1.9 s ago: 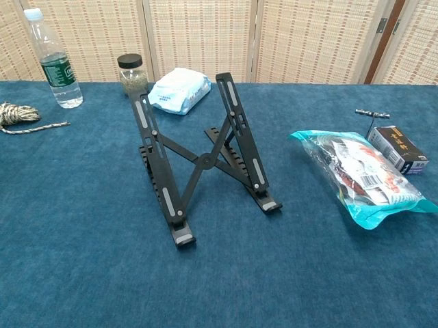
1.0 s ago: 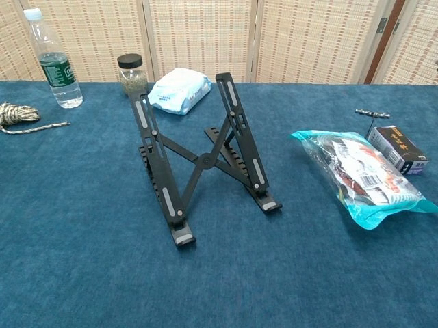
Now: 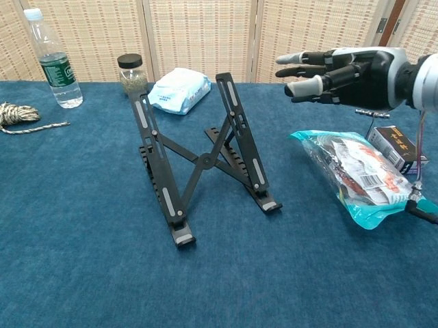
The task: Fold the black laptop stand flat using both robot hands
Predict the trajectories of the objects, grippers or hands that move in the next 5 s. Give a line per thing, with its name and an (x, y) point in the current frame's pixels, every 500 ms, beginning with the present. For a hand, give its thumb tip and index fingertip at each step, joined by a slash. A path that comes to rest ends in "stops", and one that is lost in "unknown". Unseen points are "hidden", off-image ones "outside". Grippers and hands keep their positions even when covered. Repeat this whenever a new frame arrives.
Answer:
black folding laptop stand: (203, 163) (203, 163) (185, 166) (188, 176) (188, 182) (189, 200) (191, 213) (193, 217) stops
right robot hand: (286, 90)/(276, 61) (236, 90)/(237, 71) (196, 95)/(201, 72) (224, 98)/(216, 77) (259, 104)/(231, 71) (318, 154)/(258, 95) (374, 216)/(287, 135) (387, 219)/(288, 114) (369, 205)/(278, 93) (319, 191)/(246, 93) (282, 187)/(221, 119)

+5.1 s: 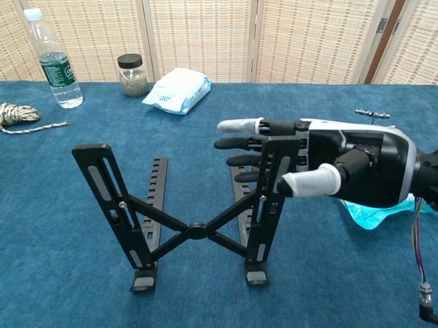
left robot hand: outside outside outside (3, 195)/(23, 126) (25, 244)/(87, 180) (59, 273)/(107, 203) (71, 296)/(143, 231) (66, 298)/(137, 231) (34, 235)/(93, 165) (0, 190)/(43, 121) (0, 184)/(30, 117)
right robot hand: (279, 187)/(218, 126) (281, 219)/(219, 167) (295, 218)/(225, 165) (363, 91)/(278, 49) (393, 35)/(309, 6) (394, 48)/(314, 20) (401, 55)/(321, 25) (402, 72)/(323, 37) (388, 136)/(305, 76) (354, 169)/(275, 98) (300, 176)/(238, 106)

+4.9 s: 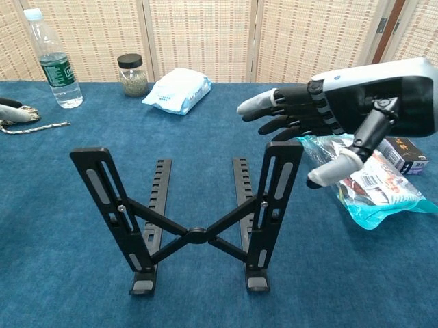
black folding laptop stand: (195, 223) (197, 207) (200, 214) (201, 217) (201, 217) (201, 217) (200, 217) (199, 216) (196, 215) (192, 212) (186, 209)
left robot hand: (0, 184)/(30, 118) (0, 182)/(28, 114) (6, 179)/(49, 112) (55, 187)/(97, 123) (104, 193)/(140, 132) (123, 198)/(156, 140) (130, 204)/(161, 148) (138, 208)/(168, 152) (145, 210)/(175, 155) (151, 213)/(182, 158) (155, 218)/(188, 160)
right robot hand: (307, 182)/(237, 111) (271, 151)/(240, 87) (278, 147)/(241, 65) (299, 191)/(239, 103) (288, 227)/(225, 144) (271, 237)/(212, 160) (268, 241)/(209, 169) (263, 244)/(202, 173) (255, 242)/(196, 172) (239, 237)/(180, 167) (220, 232)/(162, 159)

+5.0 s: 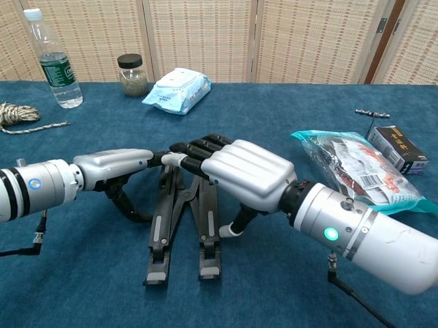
black folding laptop stand: (186, 209) (183, 210) (183, 210) (183, 210) (183, 210) (181, 210) (177, 207) (173, 208) (170, 211) stops
left robot hand: (155, 218)/(188, 160) (129, 204)/(166, 147) (83, 187)/(114, 125) (74, 182)/(102, 120) (66, 178)/(92, 117) (65, 179)/(90, 117) (65, 179)/(91, 118) (65, 178)/(91, 117) (64, 174)/(90, 112) (34, 155)/(55, 89) outside
right robot hand: (220, 232)/(162, 159) (223, 225)/(162, 153) (246, 234)/(155, 185) (235, 240)/(145, 205) (224, 242)/(138, 217) (214, 238)/(135, 213) (200, 228)/(137, 209) (189, 222)/(130, 201) (189, 216)/(123, 187) (268, 151)/(220, 98) (424, 133)/(390, 64)

